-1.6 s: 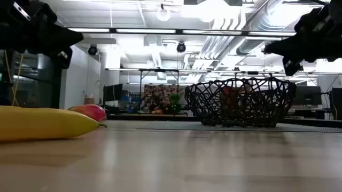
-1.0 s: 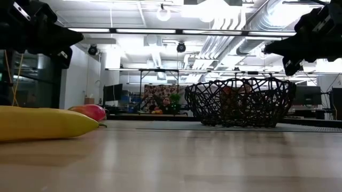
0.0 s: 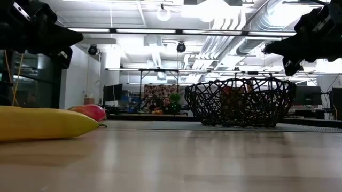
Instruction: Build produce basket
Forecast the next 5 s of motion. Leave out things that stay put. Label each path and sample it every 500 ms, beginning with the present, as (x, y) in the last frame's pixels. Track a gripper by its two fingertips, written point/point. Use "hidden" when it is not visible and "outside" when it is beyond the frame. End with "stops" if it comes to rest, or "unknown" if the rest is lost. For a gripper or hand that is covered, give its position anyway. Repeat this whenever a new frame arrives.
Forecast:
robot's left gripper: (83, 38)/(83, 38) (83, 38)/(83, 38) (83, 38)/(83, 38) (83, 38)/(83, 38) (83, 38)/(83, 38) (83, 38)/(83, 38) (86, 17)/(86, 17) outside outside stops
robot's right gripper: (266, 50)/(266, 50) (266, 50)/(266, 50) (266, 50)/(266, 50) (269, 14)/(269, 14) outside (241, 1)/(241, 1) outside outside outside (284, 7)/(278, 26) outside/(335, 73)

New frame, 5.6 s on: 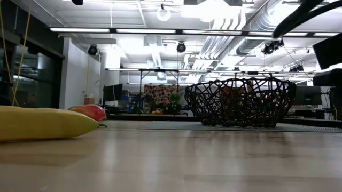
pair of orange fruits on a stem: hidden hidden hidden (282, 78) (199, 28) (205, 13) (220, 42) (235, 70) (233, 94) (232, 109) (232, 110)
robot's right gripper: outside outside outside (239, 37)/(239, 37) outside outside outside (224, 60)/(224, 60) (220, 103)/(220, 103) (217, 108)/(217, 108) (212, 102)/(222, 101)

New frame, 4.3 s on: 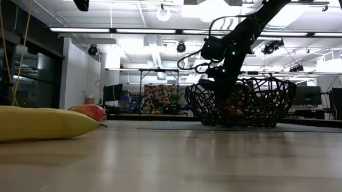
robot's left gripper: outside outside outside outside outside outside outside outside outside (110, 4)/outside (101, 19)/outside
robot's right gripper: (217, 108)/(217, 108) (216, 108)/(221, 108) (214, 76)/(224, 78) (201, 6)/(205, 19) outside/(202, 4) outside/(201, 1) outside outside stops

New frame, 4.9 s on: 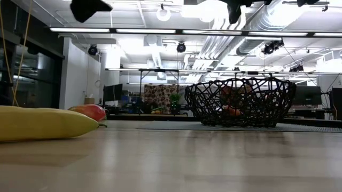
yellow banana: (38, 124) (37, 124) (35, 123) (33, 123) (38, 109) (43, 95) (102, 21) hidden hidden hidden (163, 1)
robot's left gripper: (111, 11)/outside (61, 64)/(55, 36) (40, 117)/(33, 108) (23, 144)/(10, 147) (23, 143)/(16, 145) (37, 127)/(31, 126) (130, 18)/(131, 8) outside outside outside outside
robot's right gripper: outside outside (204, 4)/(204, 4) (203, 7)/(203, 7) (202, 10)/(202, 10) (202, 10)/(202, 10) outside outside outside outside outside/(199, 2)

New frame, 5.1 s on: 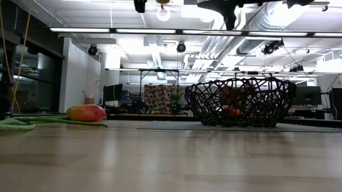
yellow banana: (163, 1) (163, 1) (164, 1) (163, 1) (163, 1) (173, 1) (182, 2) (222, 6) (231, 14) (232, 47) (248, 81)
robot's right gripper: outside/(196, 4) outside/(170, 5) outside/(158, 4) outside outside outside outside/(176, 0) (216, 4)/(216, 11) (220, 6)/(221, 13) (235, 57)/(237, 59) (255, 89)/(259, 88)

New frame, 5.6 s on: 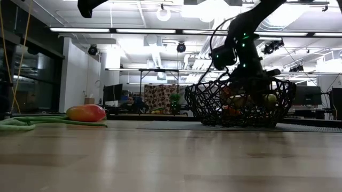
yellow banana: (253, 100) (250, 108) (251, 113) stops
robot's right gripper: (262, 106)/(267, 104) (260, 113)/(266, 110) (258, 115)/(268, 109) (254, 109)/(264, 104) (229, 51)/(238, 58) outside/(230, 6) outside/(230, 6) (238, 1)/(236, 20) outside outside outside

